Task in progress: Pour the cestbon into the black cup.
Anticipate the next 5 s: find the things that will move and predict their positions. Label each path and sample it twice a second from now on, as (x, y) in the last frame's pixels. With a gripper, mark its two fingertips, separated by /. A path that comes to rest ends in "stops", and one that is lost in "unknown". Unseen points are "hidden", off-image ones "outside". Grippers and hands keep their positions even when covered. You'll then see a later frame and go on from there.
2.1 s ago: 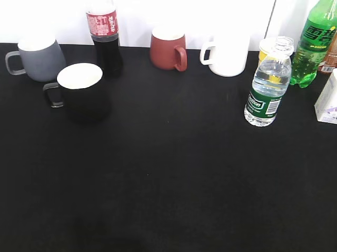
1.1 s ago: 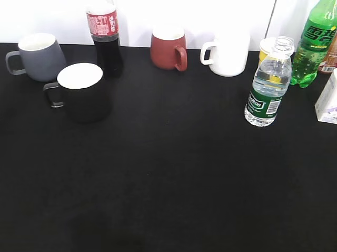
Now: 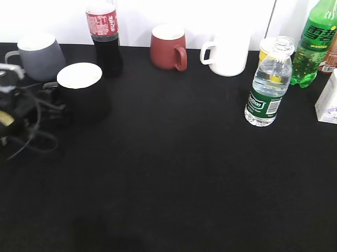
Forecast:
black mug with white interior: (82, 93) (79, 93) (104, 82) (118, 90) (120, 93) (122, 98) (122, 98) (134, 98) (150, 98) (196, 102) (202, 102)
clear Cestbon water bottle with green label: (269, 85) (269, 85) (269, 85) (269, 85) (269, 85) (269, 85) (268, 85) (268, 69) (269, 48) (280, 26) (274, 29)
robot's left gripper: (41, 91)/(57, 91) (55, 82)/(58, 82) (94, 61)/(97, 62) (95, 65)/(98, 66) (98, 66)/(101, 67) (101, 70)/(104, 71) (101, 70)/(104, 71) (102, 70)/(105, 72) (131, 66)/(134, 68) (183, 70)/(185, 72) (182, 69)/(185, 70)
robot's right gripper: outside outside outside (301, 43)/(334, 33) (292, 162)/(324, 159) (261, 110)/(293, 105) (250, 106)/(284, 102) (248, 94)/(273, 92) (242, 62)/(270, 47) (256, 31)/outside (269, 29)/outside

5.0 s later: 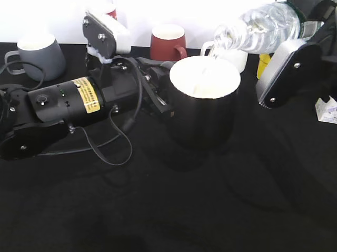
black mug with white interior: (202, 102) (202, 104) (202, 107) (177, 97) (135, 80) (108, 75) (105, 92) (104, 97) stops
clear Cestbon water bottle with green label: (273, 29) (279, 20) (281, 20) (285, 21) (289, 23) (292, 24) (292, 23) (266, 69) (261, 85) (270, 94) (270, 95)
robot's left gripper: (182, 69)/(185, 70) (182, 69)/(185, 71) (182, 71)/(185, 73) (183, 68)/(186, 70) (116, 24)/(119, 25) (89, 67)/(92, 67) (83, 86)/(91, 87) (35, 72)/(46, 74) (23, 56)/(35, 58) (23, 57)/(35, 59) (23, 100)/(36, 100)
robot's right gripper: (270, 29)/outside (286, 14)/outside (293, 11)/outside (290, 11)/outside (266, 25)/(298, 13) (265, 26)/(298, 14) (266, 26)/(298, 13) (250, 71)/(277, 64) (238, 98)/(265, 95) (246, 115)/(277, 112) (253, 134)/(286, 128)

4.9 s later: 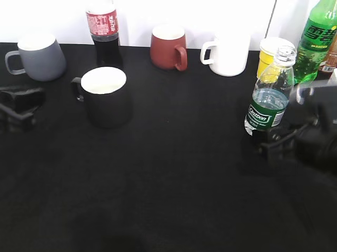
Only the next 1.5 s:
robot's left gripper: (30, 92)/(42, 94) outside outside outside
robot's right gripper: (257, 135)/(290, 131) outside outside outside

